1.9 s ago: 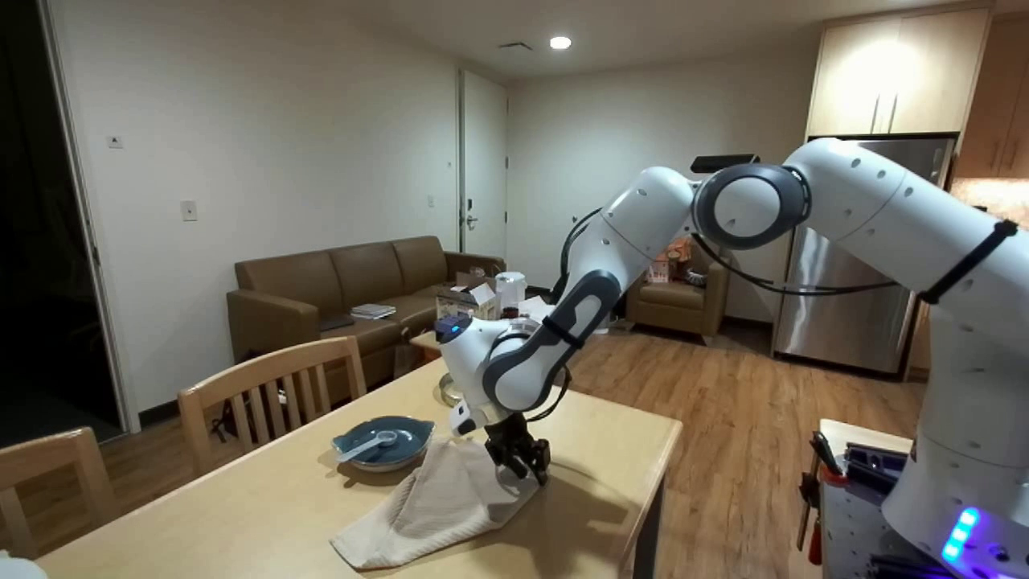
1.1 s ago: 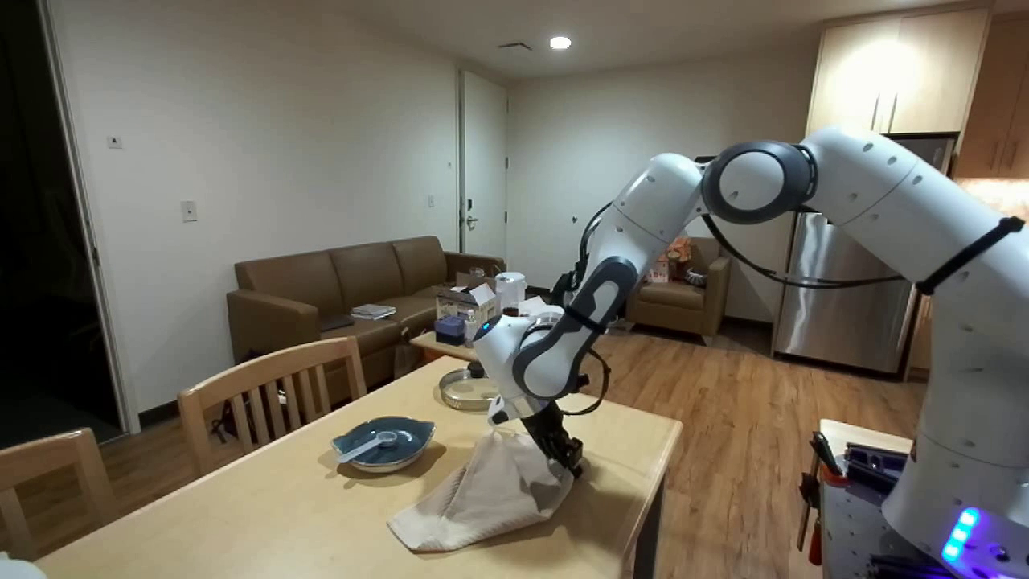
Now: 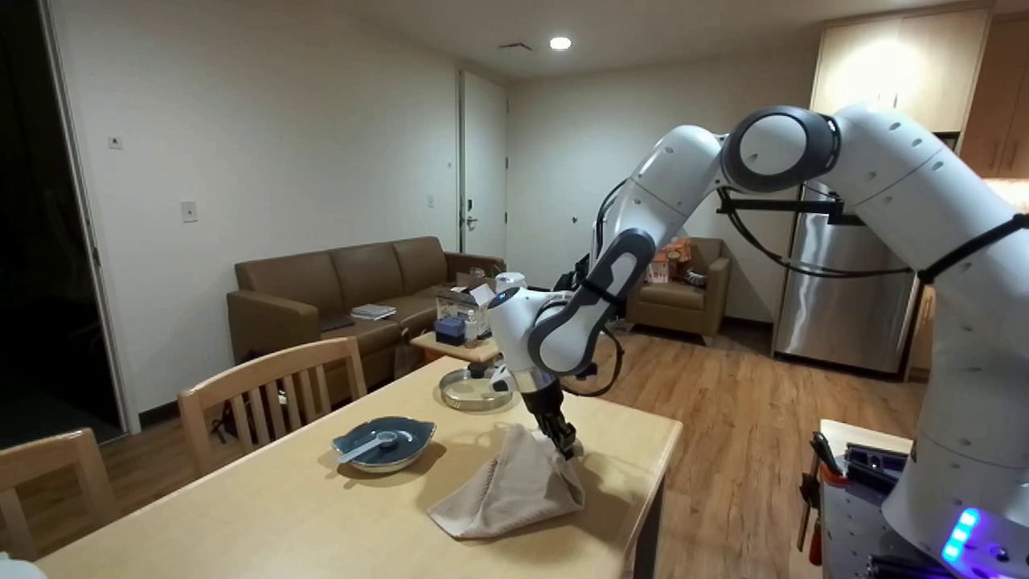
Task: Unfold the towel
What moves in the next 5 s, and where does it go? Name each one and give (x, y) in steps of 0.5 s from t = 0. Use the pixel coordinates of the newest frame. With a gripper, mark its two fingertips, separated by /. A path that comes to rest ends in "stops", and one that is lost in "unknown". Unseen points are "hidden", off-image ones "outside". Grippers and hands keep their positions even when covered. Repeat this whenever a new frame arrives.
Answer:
beige towel: (514, 486) (513, 480) (560, 457) (564, 455) (568, 452) (572, 451) (572, 452) (573, 452) (584, 454) (592, 452) (600, 450)
gripper: (566, 454)/(568, 456) (575, 437)/(576, 439) (618, 409)/(620, 411) (621, 419)/(623, 421) (630, 415)/(631, 417) (634, 418)/(636, 419) (626, 422)/(628, 424) (620, 431)/(623, 433) (642, 431)/(644, 432) (663, 418)/(672, 426) (650, 414)/(666, 429)

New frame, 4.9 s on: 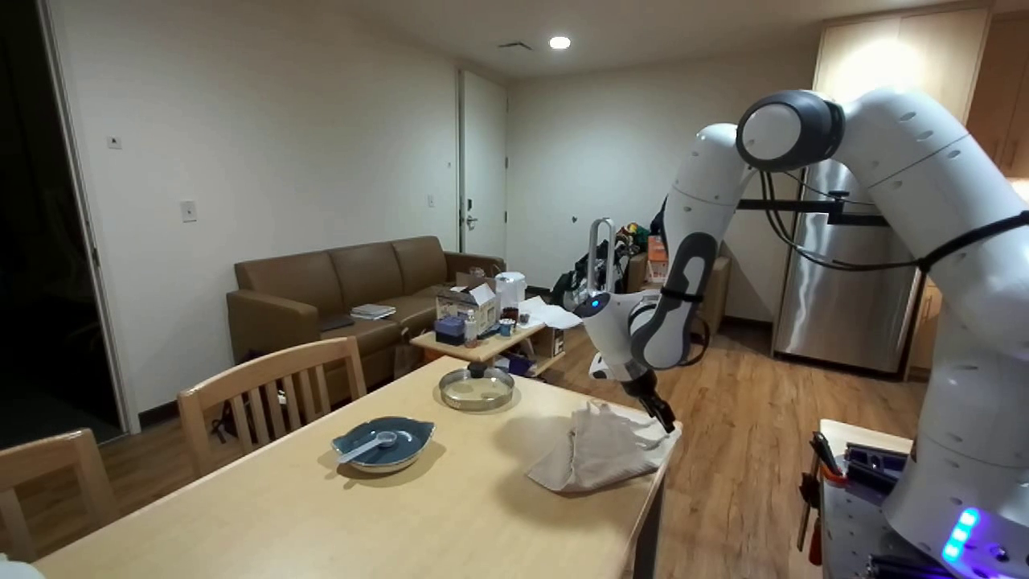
gripper: (654, 414)/(669, 429) (619, 405)/(641, 427) (606, 408)/(628, 431) (585, 417)/(611, 441) (576, 418)/(597, 444) (574, 427)/(601, 450) (572, 427)/(605, 444) (549, 427)/(586, 442) (544, 433)/(582, 446) (549, 443)/(584, 453) (559, 452)/(576, 456)

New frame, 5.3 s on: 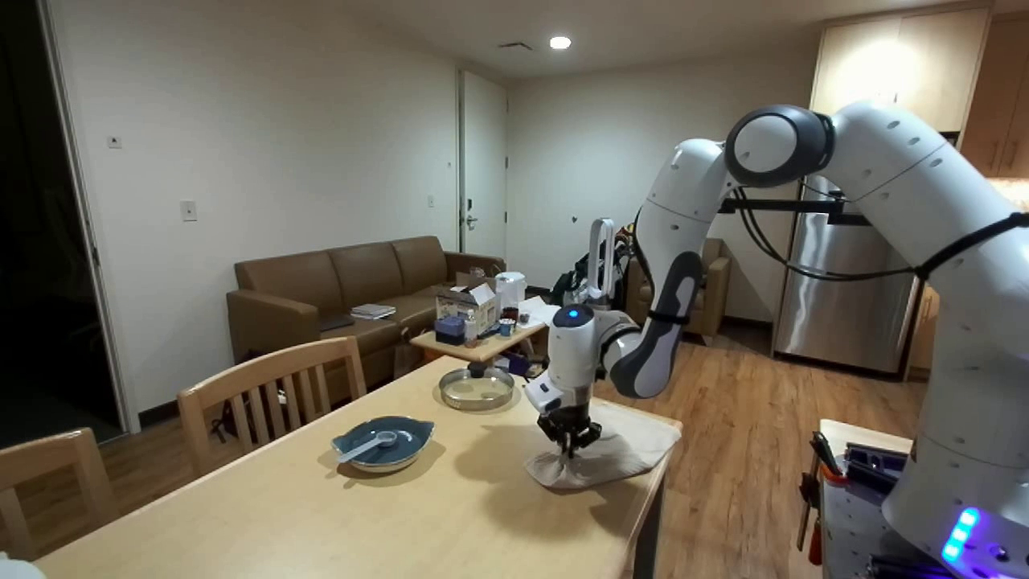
gripper: (564, 453)/(570, 455) (561, 445)/(563, 446) (554, 448)/(556, 448) (562, 455)/(564, 454) (566, 455)/(568, 454) (566, 462)/(568, 461) (566, 463)/(567, 461) (553, 460)/(569, 449) (559, 443)/(597, 434) (574, 437)/(615, 433) (580, 414)/(619, 420)

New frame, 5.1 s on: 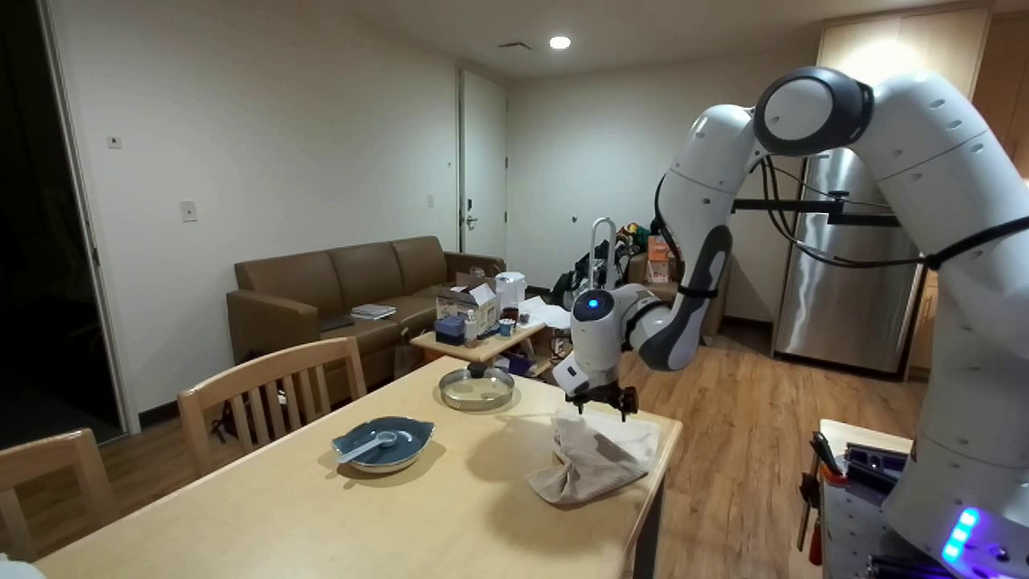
gripper: (582, 410)/(621, 417) (581, 405)/(619, 415) (553, 376)/(585, 392) (559, 393)/(590, 411) (551, 398)/(582, 416) (547, 399)/(577, 414) (560, 409)/(576, 417) (568, 414)/(570, 415) (568, 413)/(572, 415) (569, 414)/(571, 415) (553, 400)/(554, 401)

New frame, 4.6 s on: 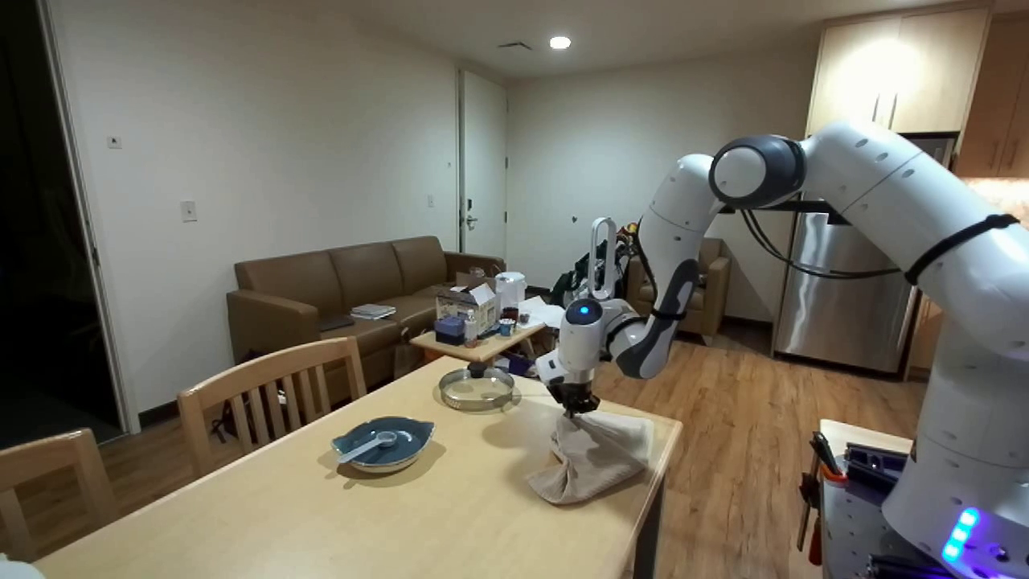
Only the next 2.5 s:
gripper: (569, 413)/(570, 414) (549, 396)/(551, 397) (530, 415)/(532, 415) (543, 465)/(546, 464) (535, 459)/(555, 453) (517, 445)/(555, 431)

